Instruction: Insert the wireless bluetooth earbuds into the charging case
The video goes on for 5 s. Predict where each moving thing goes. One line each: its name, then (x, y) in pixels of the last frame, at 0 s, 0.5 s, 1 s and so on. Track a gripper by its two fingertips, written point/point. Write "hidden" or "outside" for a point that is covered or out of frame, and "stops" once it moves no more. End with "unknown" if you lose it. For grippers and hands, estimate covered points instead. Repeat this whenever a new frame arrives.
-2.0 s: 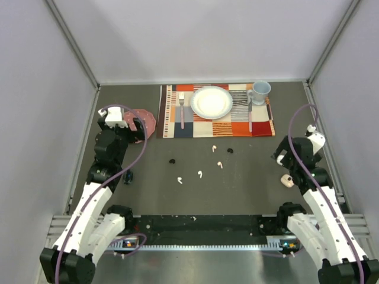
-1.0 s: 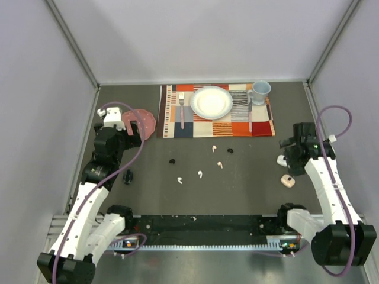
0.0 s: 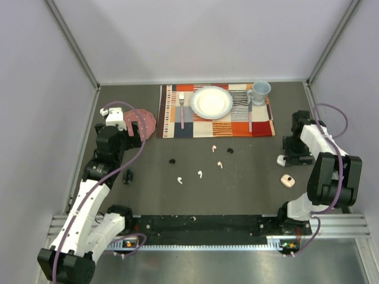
white charging case: (282, 160) (282, 160) (282, 160) (266, 161) (252, 160) (248, 160) (248, 160) (248, 160) (239, 147) (225, 135) (214, 136)
robot's left gripper: (114, 134)/(136, 133) (114, 135)/(136, 133) (114, 135)/(137, 134) (115, 136)/(137, 134) (117, 136)/(139, 135) (118, 136)/(140, 136) (118, 137)/(140, 136) (118, 137)/(140, 136) (122, 136)/(143, 136) (153, 127)/(169, 129) (182, 131)/(191, 137)
robot's right gripper: (286, 150)/(288, 166) (285, 155)/(285, 167) (284, 158)/(287, 166) (264, 157)/(273, 160) (241, 156)/(253, 153) (239, 154)/(256, 154) (243, 158)/(257, 162) (244, 159)/(253, 161) (240, 154)/(248, 154) (217, 136)/(224, 130) (214, 141)/(218, 131)

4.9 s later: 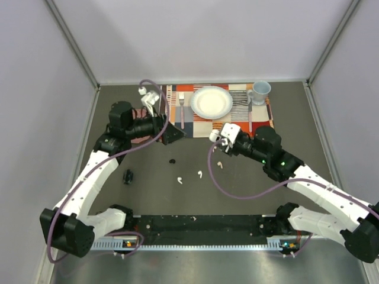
white charging case: (214, 135) (211, 138) (210, 138) (211, 138) (211, 138) (211, 138) (194, 128) (187, 129) (186, 132) (185, 134) (185, 136)
robot's left gripper: (177, 129)/(187, 134) (194, 134)/(204, 141) (203, 135)/(211, 142) (206, 136)/(211, 141) (207, 137)/(211, 141) (209, 138)/(211, 141) (193, 129)/(196, 132) (186, 131)/(190, 136) (182, 130)/(185, 135) (186, 134)/(188, 140) (186, 136)/(188, 141)
robot's right gripper: (215, 141)/(219, 131) (211, 143)/(215, 133) (208, 142)/(212, 133) (208, 143)/(212, 133) (208, 143)/(211, 133) (207, 144)/(213, 131) (208, 132)/(226, 115) (199, 122)/(213, 116) (197, 134)/(207, 125) (192, 136)/(203, 128) (191, 137)/(201, 130)

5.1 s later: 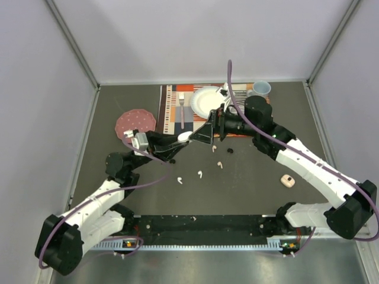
robot's left gripper: (185, 136)/(187, 142) (184, 134)/(187, 140) (184, 133)/(187, 138) (184, 134)/(187, 139) (184, 132)/(187, 138) (185, 130)/(188, 137) (184, 127)/(189, 137) (186, 128)/(189, 135) (186, 128)/(190, 135) (187, 129)/(189, 134) (185, 128)/(187, 133)
robot's right gripper: (189, 136)/(199, 129) (184, 132)/(191, 136) (183, 132)/(188, 137) (183, 130)/(187, 136) (184, 130)/(186, 134) (185, 129)/(186, 133) (184, 128)/(185, 133) (184, 128)/(185, 132) (184, 129)/(185, 133) (184, 129)/(187, 135) (193, 130)/(201, 125)

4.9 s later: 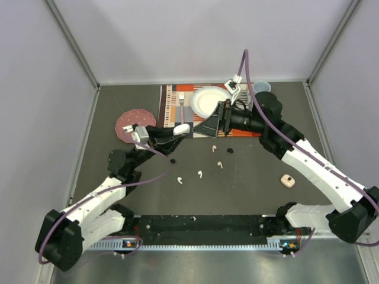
white charging case: (182, 130) (184, 134) (186, 137) (183, 138) (175, 135) (162, 135) (155, 138) (153, 139) stops
robot's left gripper: (185, 128)/(187, 133) (188, 133)/(190, 138) (190, 136)/(191, 141) (187, 140)/(189, 145) (180, 136)/(182, 141) (167, 135)/(169, 139) (157, 138)/(159, 142) stops
robot's right gripper: (193, 129)/(201, 124) (192, 136)/(201, 130) (192, 137)/(201, 133) (189, 129)/(199, 124) (210, 117)/(220, 116) (205, 148)/(217, 148) (200, 162)/(210, 161) (197, 171)/(206, 169) (197, 171)/(205, 169) stops

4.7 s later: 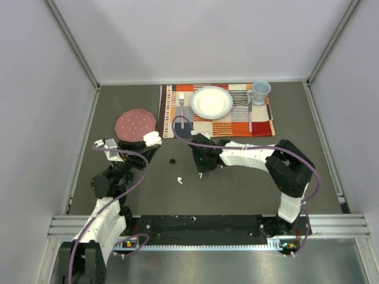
white charging case: (152, 139) (152, 139) (152, 139) (154, 139) (159, 140) (164, 141) (167, 141) stops
white earbud: (200, 174) (200, 174) (201, 174) (199, 168) (195, 151) (191, 135) (184, 130) (176, 134) (173, 137) stops
robot's left gripper: (157, 140)/(159, 143) (157, 140)/(159, 143) (156, 140)/(159, 143) (156, 140)/(159, 143) (157, 139)/(159, 143) (166, 141)/(168, 145) (172, 142)/(174, 146) stops
robot's right gripper: (198, 171)/(203, 170) (198, 173)/(202, 171) (198, 173)/(202, 172) (200, 170)/(202, 170) (201, 139)/(204, 139) (195, 128)/(198, 127) (182, 132)/(185, 129) (175, 134)/(178, 132) (171, 138)/(174, 136) stops

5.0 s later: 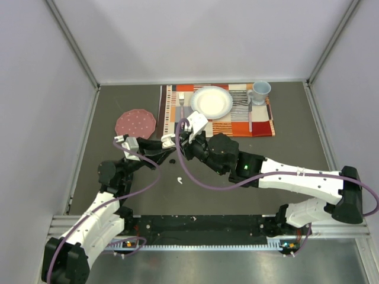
white charging case: (169, 141) (169, 141) (169, 141) (169, 141) (169, 141) (168, 140) (166, 139) (157, 135) (144, 134) (138, 136) (137, 137)
white earbud: (172, 138) (172, 140) (172, 140) (172, 141) (172, 141) (171, 141) (170, 140) (161, 136) (148, 135) (142, 136) (141, 137)
robot's left gripper: (173, 142)/(175, 147) (173, 142)/(175, 147) (173, 142)/(175, 146) (173, 142)/(175, 146) (173, 141)/(175, 145) (172, 141)/(175, 145) (171, 140)/(173, 144) (162, 136)/(165, 139) (148, 133)/(153, 137) (142, 136)/(146, 138) (141, 136)/(145, 139)
robot's right gripper: (173, 137)/(175, 135) (174, 137)/(176, 135) (173, 138)/(175, 136) (173, 138)/(175, 136) (172, 141)/(175, 138) (164, 148)/(180, 132) (189, 123)/(211, 109) (200, 134)/(216, 134) (186, 167)/(200, 165) (181, 178)/(191, 175) (174, 176)/(182, 174)

